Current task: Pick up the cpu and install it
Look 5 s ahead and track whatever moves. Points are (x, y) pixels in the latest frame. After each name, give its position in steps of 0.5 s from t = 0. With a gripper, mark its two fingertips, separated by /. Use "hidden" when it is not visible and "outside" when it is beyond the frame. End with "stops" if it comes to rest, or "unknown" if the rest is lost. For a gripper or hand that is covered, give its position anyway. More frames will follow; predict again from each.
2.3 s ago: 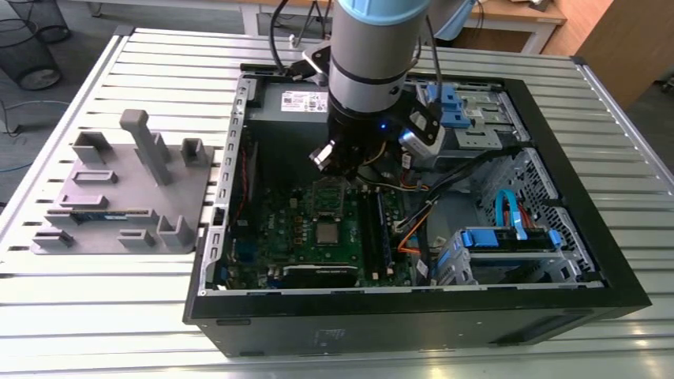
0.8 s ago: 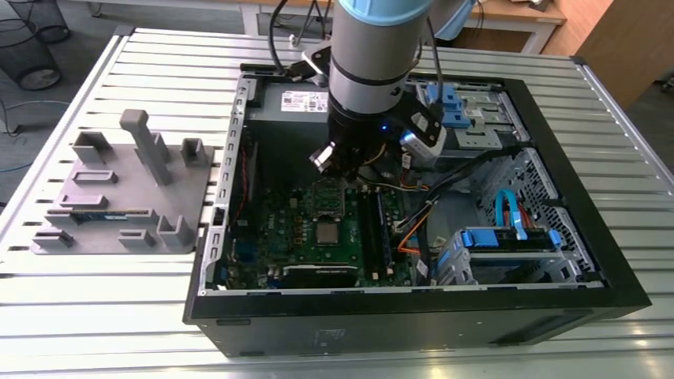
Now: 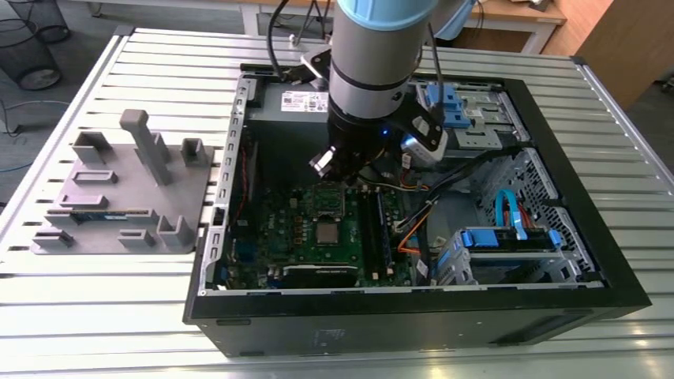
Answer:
metal CPU socket load plate: (327, 199) (327, 201) (327, 203) (327, 211) (327, 222) (327, 234) stops
gripper: (351, 182)/(351, 182) (352, 185)/(351, 185) (352, 189)/(351, 189) (352, 193)/(352, 193) (353, 198)/(352, 198) (353, 202)/(352, 202) (353, 202)/(352, 202) (353, 203)/(352, 203) (348, 206)/(348, 206) stops

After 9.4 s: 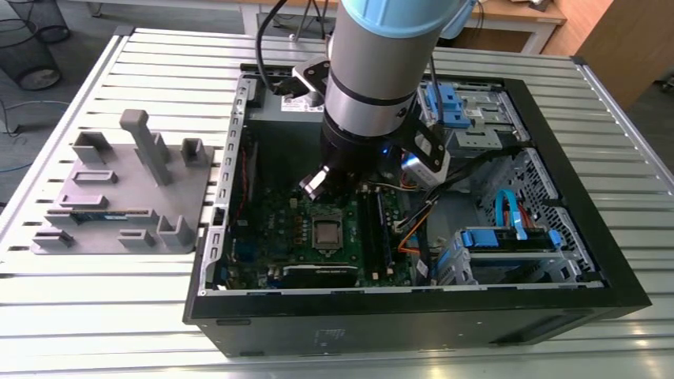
gripper: (342, 203)/(342, 203) (342, 203)/(342, 203) (342, 200)/(342, 200) (342, 198)/(342, 198) (342, 197)/(342, 197) (342, 197)/(342, 197) (342, 197)/(342, 197) (344, 196)/(344, 197) (345, 194)/(344, 194) stops

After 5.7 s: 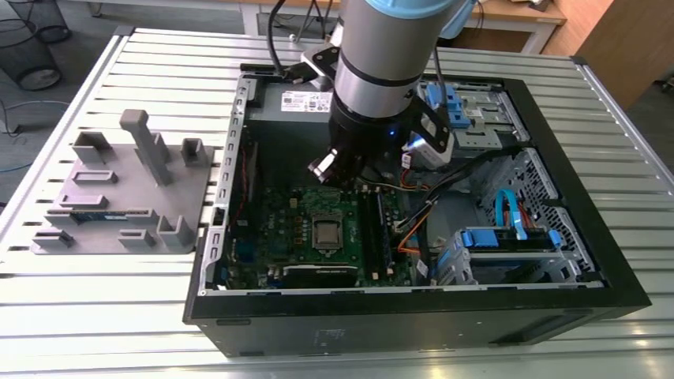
gripper: (347, 187)/(347, 187) (347, 183)/(347, 184) (347, 180)/(346, 180) (347, 179)/(346, 179) (347, 176)/(346, 177) (348, 175)/(348, 176) (349, 173)/(349, 173) (349, 175)/(349, 175) stops

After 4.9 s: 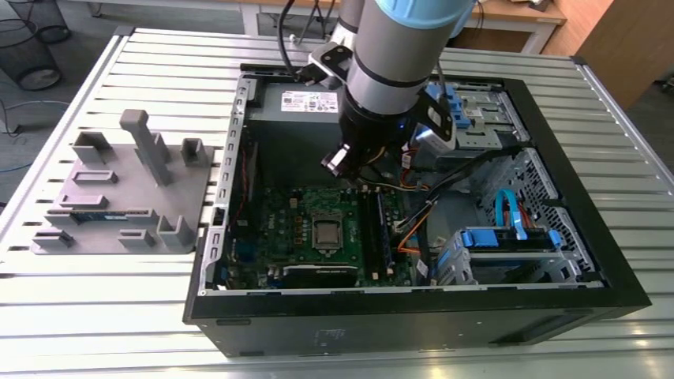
thin metal socket lever: (342, 198) (342, 198) (342, 198) (342, 198) (342, 200) (342, 203) (342, 207) (342, 211) (343, 214) (343, 218) (343, 221)
gripper: (353, 177)/(353, 177) (352, 179)/(352, 179) (352, 181)/(352, 181) (352, 185)/(352, 185) (353, 192)/(352, 193) (353, 197)/(353, 197) (353, 202)/(353, 203) (354, 209)/(353, 210) (354, 214)/(354, 214) (354, 218)/(354, 218) (354, 222)/(353, 222)

